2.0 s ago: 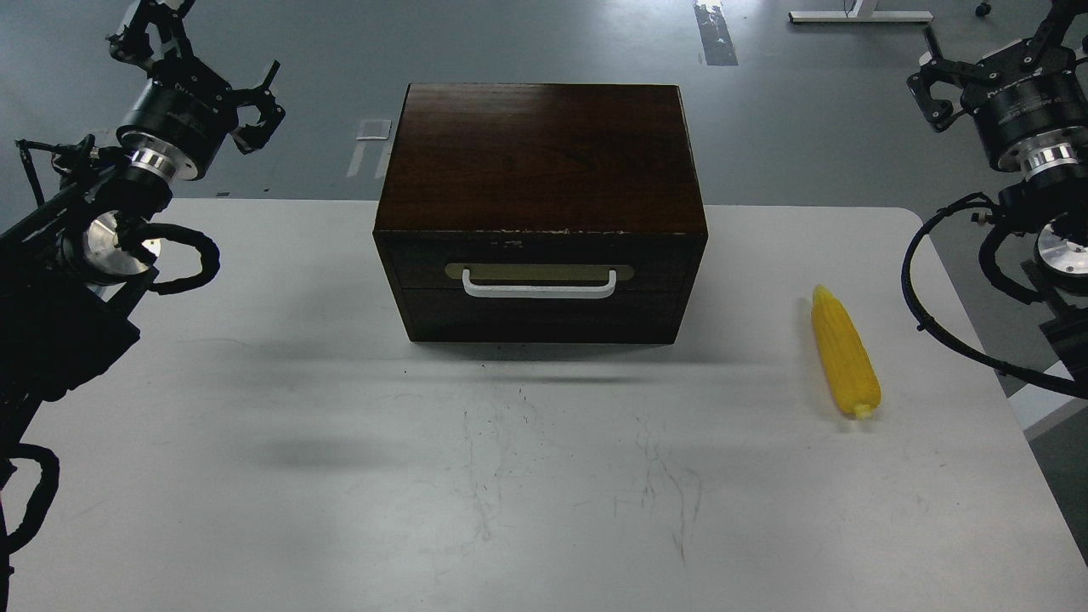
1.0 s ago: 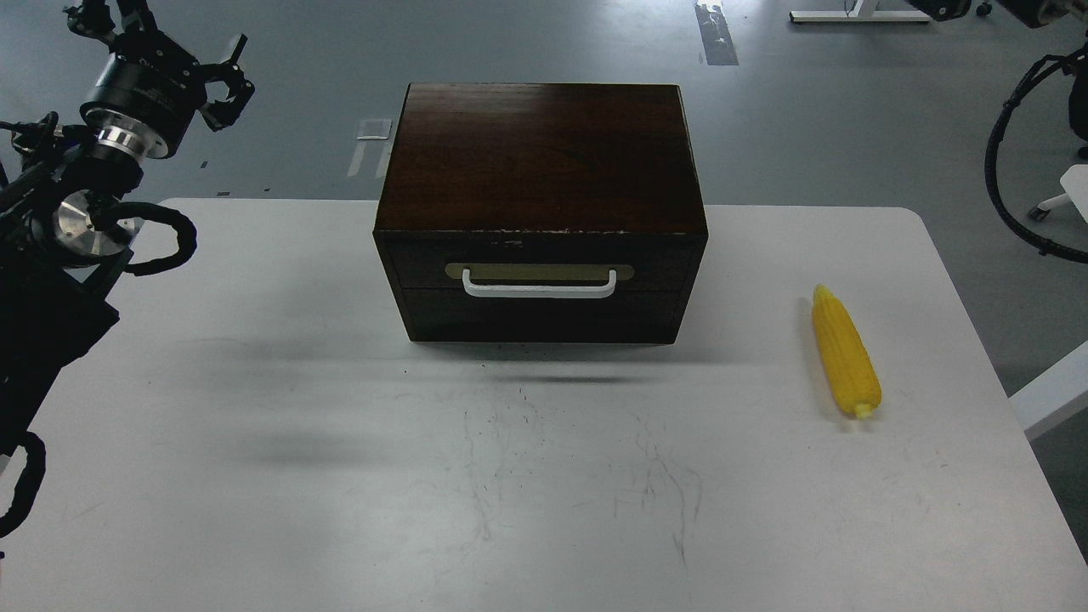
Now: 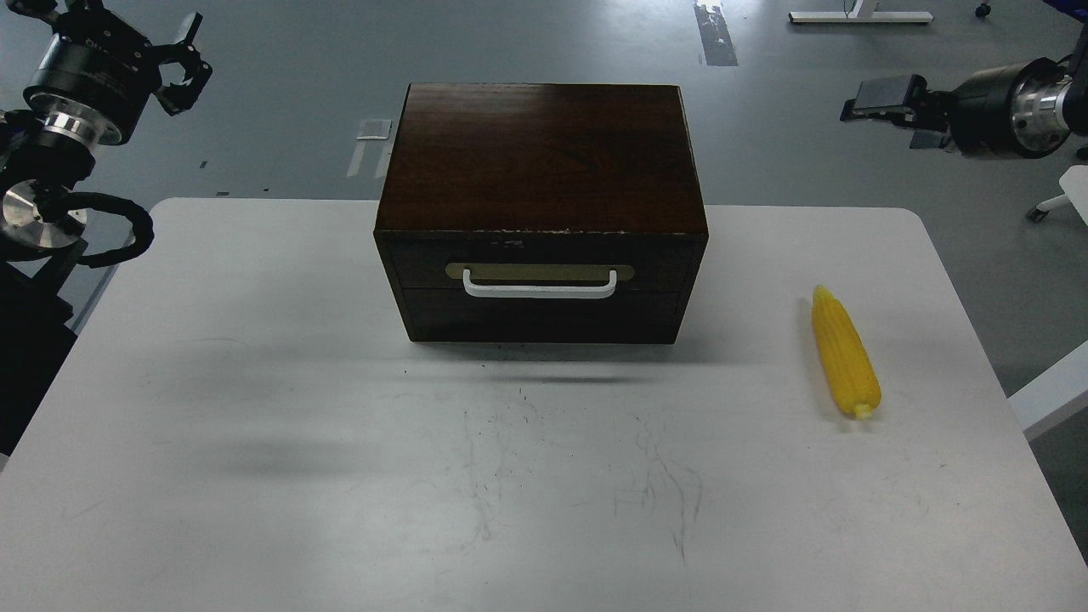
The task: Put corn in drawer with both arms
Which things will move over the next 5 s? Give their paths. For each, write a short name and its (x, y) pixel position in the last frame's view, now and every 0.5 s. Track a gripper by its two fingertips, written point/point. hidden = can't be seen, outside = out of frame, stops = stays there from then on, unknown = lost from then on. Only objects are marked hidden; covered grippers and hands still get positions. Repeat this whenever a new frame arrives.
dark wooden drawer with white handle: (539, 265) (539, 265) (539, 265) (539, 265) (539, 265) (539, 265) (539, 265) (542, 272) (542, 285) (541, 296) (541, 306)
robot's left gripper: outside/(181, 5) outside (560, 227)/(520, 209) (572, 349)/(544, 296) (557, 337)/(532, 279) (533, 325)/(511, 274) (536, 337)/(521, 295) (543, 336)/(533, 307) (556, 361)/(548, 329) (556, 371)/(548, 338) (556, 386)/(549, 351)
robot's right gripper: (846, 104)/(908, 134) (865, 151)/(921, 188) (911, 58)/(929, 129) outside/(963, 5) outside/(1005, 59) outside/(1037, 62) outside/(1042, 65) outside/(1058, 68) outside/(1073, 72) outside/(1071, 80) outside/(1080, 85)

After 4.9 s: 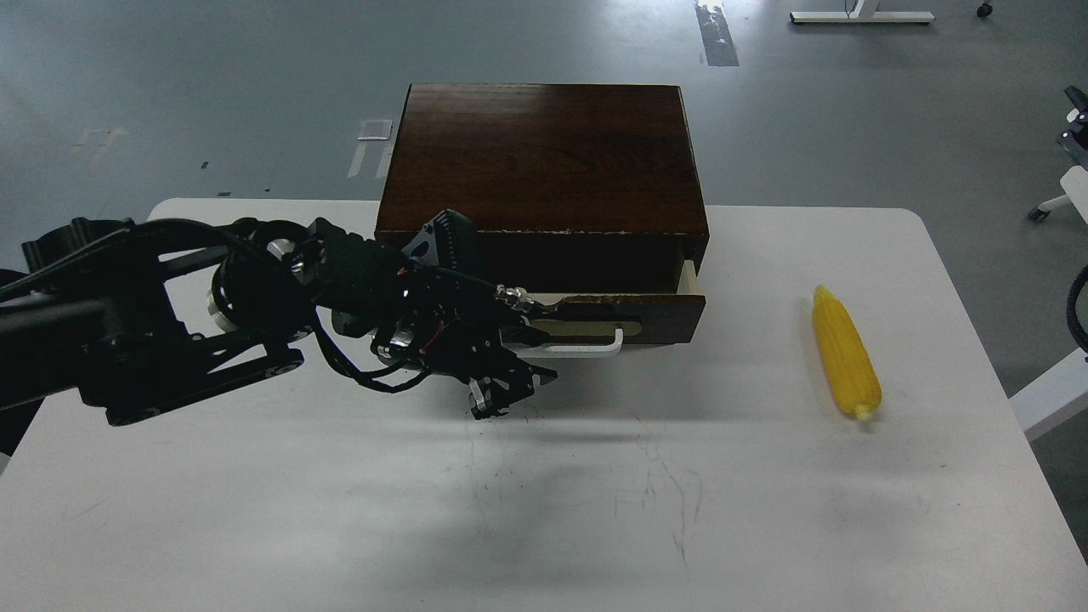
yellow corn cob: (845, 352) (845, 352) (845, 352) (845, 352) (845, 352) (845, 352) (843, 353) (840, 353) (836, 189) (703, 77) (554, 168)
robot's left gripper: (556, 386)/(549, 351) (561, 389)/(555, 353) (588, 303)/(554, 238) outside outside/(265, 12) (173, 0)/(258, 64) outside/(250, 59) outside/(247, 54) outside/(229, 51) (162, 21)/(242, 85) (145, 18)/(228, 82)
robot's right gripper: outside/(1080, 85) outside/(1080, 84) outside/(1072, 110) (1062, 22)/(1045, 106) (859, 204)/(919, 227) (837, 306)/(895, 317) (817, 329)/(859, 337) (821, 335)/(833, 337) (823, 194)/(823, 194) (657, 20)/(657, 20) (507, 160)/(507, 160)

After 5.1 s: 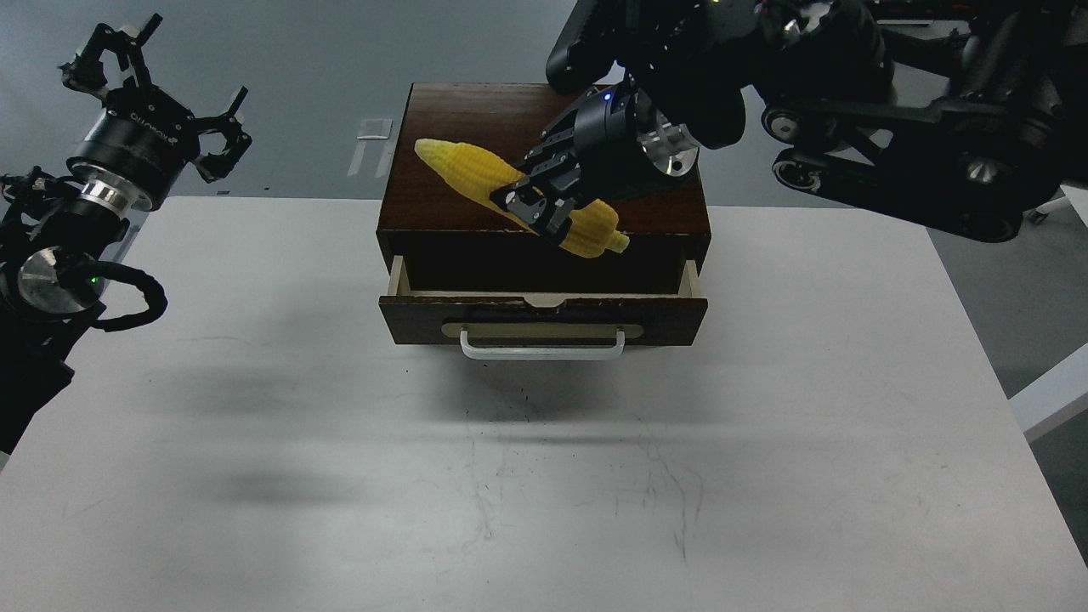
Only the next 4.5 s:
yellow corn cob: (522, 199) (561, 242) (576, 260) (579, 265) (575, 255) (559, 258) (543, 274) (529, 289) stops
robot's left gripper: (144, 16)/(227, 80) (143, 9)/(227, 74) (147, 14)/(230, 79) (146, 17)/(229, 81) (145, 15)/(229, 80) (131, 9)/(217, 75) (128, 8)/(213, 74) (126, 3)/(213, 69) (146, 8)/(230, 73) (147, 11)/(233, 72)
robot's right gripper: (503, 194)/(503, 194) (547, 253)/(547, 253) (558, 266)/(558, 265) (560, 282)/(565, 254) (558, 280)/(567, 238) (551, 263)/(563, 219) (541, 276)/(563, 201) outside outside outside/(984, 45)

